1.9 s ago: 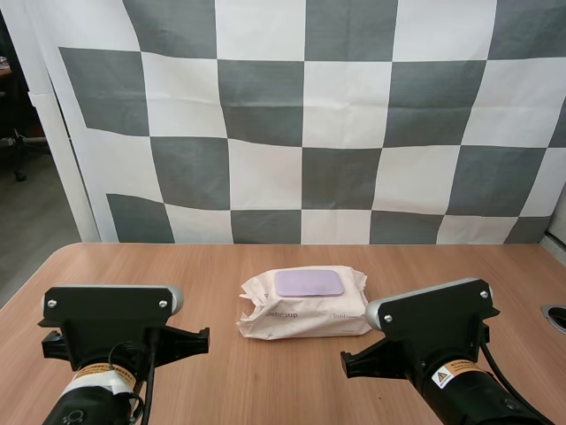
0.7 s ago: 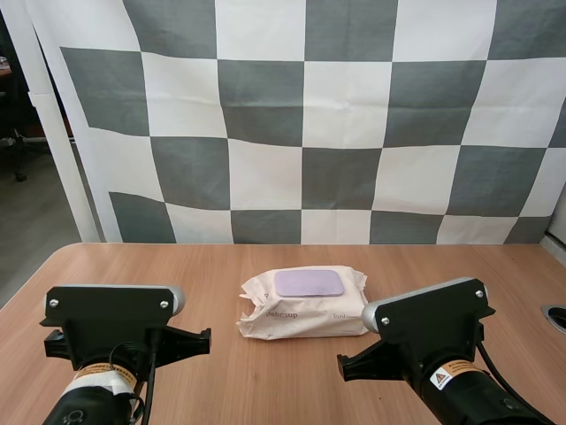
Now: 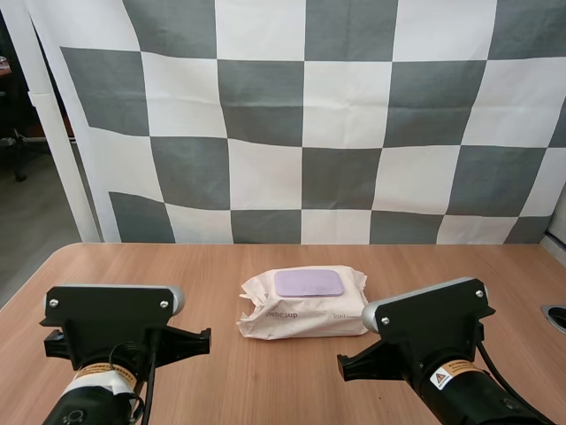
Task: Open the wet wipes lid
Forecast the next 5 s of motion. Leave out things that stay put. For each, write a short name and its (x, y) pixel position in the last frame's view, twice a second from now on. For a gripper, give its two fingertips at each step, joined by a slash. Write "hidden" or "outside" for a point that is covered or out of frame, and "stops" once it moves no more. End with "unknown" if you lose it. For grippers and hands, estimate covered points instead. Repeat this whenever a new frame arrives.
robot's left gripper: (153, 302)/(153, 302) (153, 302)/(153, 302) (153, 302)/(153, 302) (153, 302)/(153, 302) (151, 273)/(151, 273) (117, 244)/(117, 244) (115, 237)/(115, 237) (167, 244)/(168, 244) (193, 261)/(236, 284) (227, 296)/(266, 320) (247, 285)/(278, 308)
robot's right gripper: (382, 317)/(382, 317) (382, 317)/(382, 317) (382, 317)/(382, 317) (382, 317)/(382, 317) (382, 317)/(382, 317) (388, 259)/(388, 259) (403, 198)/(403, 198) (412, 235)/(412, 235) (393, 254)/(446, 221) (385, 266)/(431, 234) (383, 269)/(428, 237)

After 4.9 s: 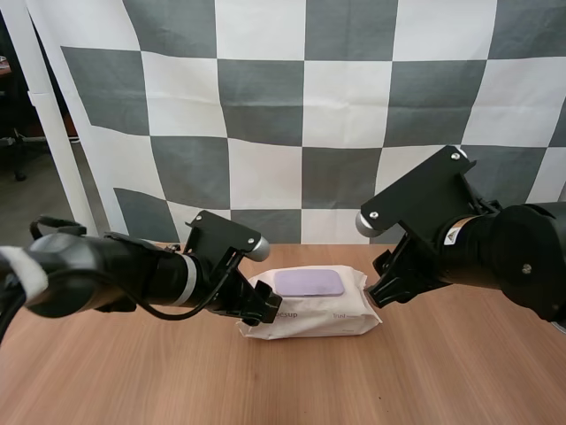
robot's left gripper: (246, 282)/(280, 303) (251, 288)/(271, 321) (260, 293)/(280, 322) (275, 303)/(280, 308) (278, 304)/(282, 308) stops
robot's right gripper: (383, 269)/(428, 237) (383, 271)/(427, 240) (380, 273)/(424, 242) (362, 277)/(402, 246) (334, 287)/(363, 250) (315, 289)/(333, 249) (310, 293)/(325, 253) (310, 289)/(325, 249) (311, 293)/(325, 254) (315, 285)/(320, 272) (316, 270)/(319, 262)

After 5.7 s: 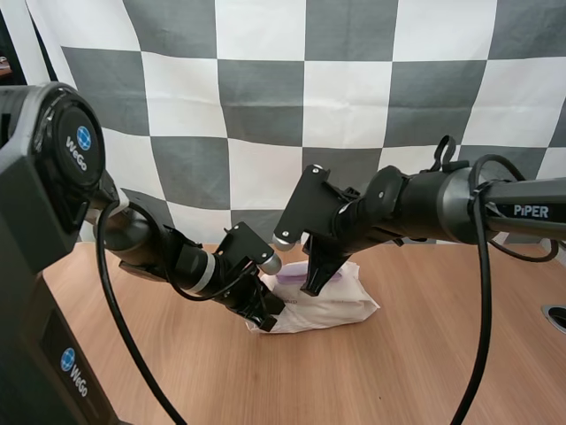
robot's left gripper: (280, 307)/(282, 309) (279, 307)/(281, 309) (282, 307)/(283, 309) (282, 307)/(284, 309) (282, 309)/(283, 311) (282, 309)/(283, 311) (282, 309)/(283, 311) (282, 310)/(283, 311) (286, 313)/(288, 315) (288, 289)/(301, 324) (307, 250)/(319, 287)
robot's right gripper: (310, 249)/(310, 248) (316, 277)/(316, 277) (307, 282)/(325, 244) (309, 286)/(325, 249) (315, 255)/(315, 254) (315, 239)/(315, 239) (305, 231)/(305, 231) (300, 257)/(300, 257) (300, 229)/(300, 229) (344, 200)/(344, 200) (387, 159)/(387, 159)

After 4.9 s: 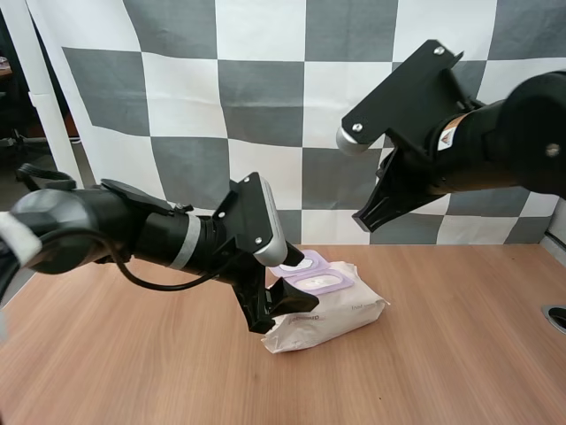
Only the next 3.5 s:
robot's left gripper: (306, 259)/(319, 303) (275, 208)/(275, 208) (182, 190)/(182, 190) (166, 251)/(166, 251) (184, 287)/(185, 287) (178, 314)/(178, 314) (149, 304)/(149, 304) (159, 303)/(159, 303)
robot's right gripper: (385, 174)/(385, 174) (453, 105)/(453, 105) (430, 155)/(430, 155) (399, 266)/(399, 266) (403, 293)/(403, 293) (413, 319)/(413, 319) stops

